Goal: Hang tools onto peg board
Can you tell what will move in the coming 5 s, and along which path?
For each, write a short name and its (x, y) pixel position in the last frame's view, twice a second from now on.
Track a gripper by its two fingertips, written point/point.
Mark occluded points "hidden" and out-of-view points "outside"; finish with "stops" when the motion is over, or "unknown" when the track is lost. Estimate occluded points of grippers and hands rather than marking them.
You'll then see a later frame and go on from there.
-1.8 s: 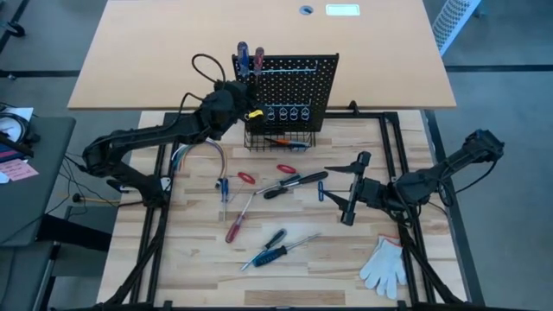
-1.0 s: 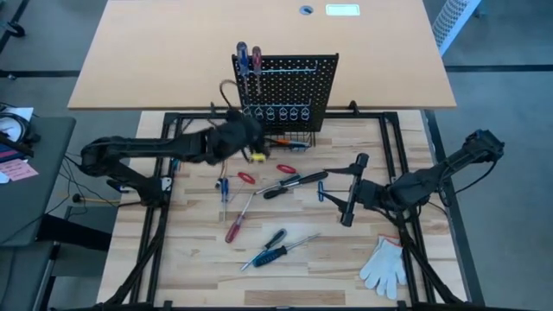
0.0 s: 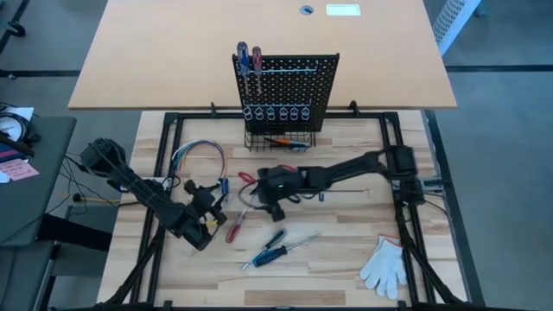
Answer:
large red-handled screwdriver: (239, 221) (232, 217) (238, 186) (251, 137) (264, 89) (266, 63) (270, 60) (270, 63) stops
robot's left gripper: (221, 185)/(227, 192) (221, 186)/(227, 193) (220, 188)/(226, 195) (219, 185)/(225, 193) (219, 185)/(225, 192) (219, 185)/(226, 192) (219, 185)/(226, 193) (219, 185)/(226, 193) (219, 186)/(226, 193) (220, 187)/(226, 195) (202, 193)/(206, 200)
robot's right gripper: (255, 208)/(251, 194) (249, 210)/(247, 204) (256, 204)/(256, 204) (262, 156)/(262, 156) (272, 100)/(272, 100) (268, 87)/(268, 86) (271, 82)/(272, 82) (269, 86)/(270, 86) (268, 100)/(271, 97) (272, 127)/(278, 117) (283, 204)/(283, 193)

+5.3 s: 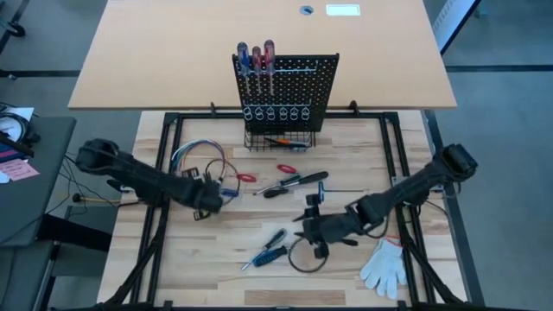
small blue-handled screwdriver: (220, 192) (220, 192) (220, 191) (220, 191) (228, 191) (240, 196) (235, 193) (235, 193) (235, 193) (237, 194) (250, 174)
robot's left gripper: (200, 187)/(202, 195) (210, 185)/(210, 193) (202, 186)/(201, 193) (205, 189)/(205, 190) (216, 195)/(216, 195) (248, 198)/(248, 199) (248, 198)/(248, 198) (248, 198)/(248, 198) (248, 198)/(248, 198) (248, 198)/(248, 199) (246, 204)/(246, 210)
robot's right gripper: (294, 233)/(293, 221) (305, 251)/(303, 239) (308, 257)/(305, 245) (309, 258)/(306, 246) (308, 253)/(306, 241) (293, 228)/(293, 217) (278, 210)/(278, 200) (250, 206)/(250, 196) (245, 205)/(245, 198) (246, 201)/(246, 200) (255, 186)/(255, 186)

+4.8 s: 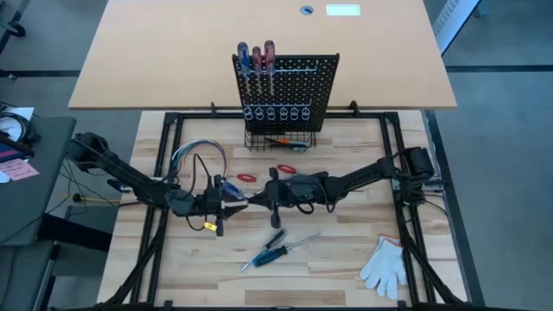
small blue-handled screwdriver: (238, 194) (266, 138) (281, 73) (284, 65) stops
robot's right gripper: (248, 198)/(248, 197) (270, 149)/(270, 149) (277, 96)/(277, 96) (285, 87)/(285, 87) (285, 88)/(285, 88) (281, 99)/(285, 95) (283, 113)/(291, 103) (289, 169)/(291, 157) (298, 230)/(297, 220) (303, 224)/(302, 214) (313, 206)/(315, 197)

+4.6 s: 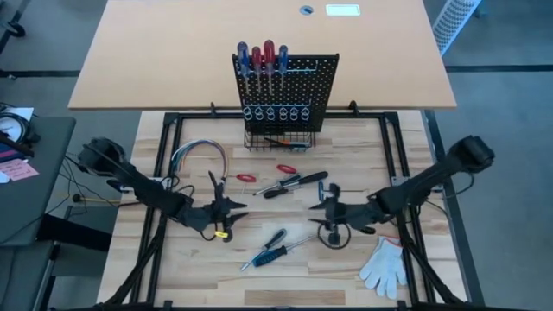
large black-handled screwdriver: (299, 181) (299, 181) (299, 181) (299, 181) (299, 181) (299, 181) (299, 181) (297, 181) (292, 181) (289, 177) (281, 182)
robot's left gripper: (248, 206)/(249, 213) (243, 194)/(246, 199) (245, 187)/(248, 192) (247, 171)/(249, 176) (253, 177)/(254, 183) (253, 182)/(254, 188) (253, 182)/(254, 188) (252, 185)/(253, 190) (252, 184)/(253, 190) (252, 184)/(253, 190) (264, 181)/(264, 188)
robot's right gripper: (308, 218)/(309, 208) (312, 205)/(315, 196) (310, 199)/(313, 191) (308, 177)/(312, 169) (304, 199)/(306, 191) (304, 199)/(304, 190) (319, 186)/(322, 173) (322, 182)/(323, 169) (319, 188)/(319, 177) (318, 179)/(318, 174) (309, 184)/(309, 179)

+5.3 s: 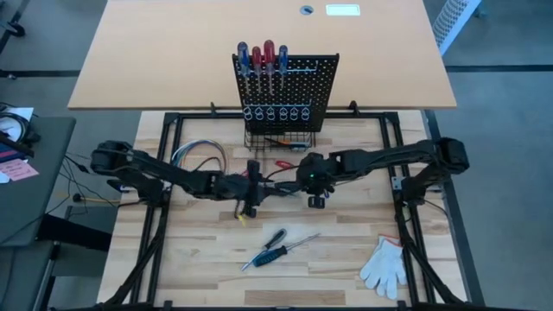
large black-handled screwdriver: (275, 185) (270, 187) (268, 187) (270, 187) (255, 181) (257, 189) (262, 185) (268, 181) (269, 181) (270, 182) (264, 179)
robot's left gripper: (274, 180)/(273, 191) (272, 181)/(271, 186) (267, 182)/(266, 187) (264, 184)/(264, 184) (259, 183)/(259, 184) (261, 190)/(262, 191) (261, 190)/(262, 191) (260, 184)/(261, 194) (272, 175)/(274, 188) (275, 177)/(277, 186) (270, 170)/(271, 177)
robot's right gripper: (303, 189)/(303, 183) (298, 191)/(298, 185) (296, 191)/(296, 185) (300, 189)/(301, 175) (285, 186)/(287, 169) (269, 189)/(268, 171) (263, 191)/(261, 177) (267, 180)/(267, 174) (268, 181)/(268, 174) (269, 182)/(269, 176) (281, 177)/(284, 159)

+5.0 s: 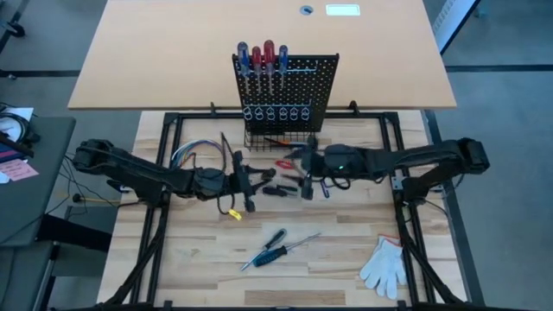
large black-handled screwdriver: (264, 179) (232, 137) (238, 113) (242, 103) (245, 106) stops
robot's left gripper: (270, 170)/(271, 177) (241, 127)/(245, 133) (242, 95)/(246, 101) (247, 96)/(251, 101) (245, 97)/(252, 105) (237, 96)/(248, 109) (217, 109)/(228, 123) (223, 147)/(230, 160) (233, 175)/(238, 186) (243, 183)/(247, 194) (252, 182)/(255, 194)
robot's right gripper: (281, 177)/(284, 159) (299, 163)/(305, 146) (299, 163)/(305, 146) (299, 163)/(305, 146) (299, 163)/(305, 146) (299, 164)/(305, 146) (300, 165)/(305, 148) (292, 203)/(292, 186) (293, 212)/(294, 196) (294, 194)/(297, 184) (295, 194)/(296, 189)

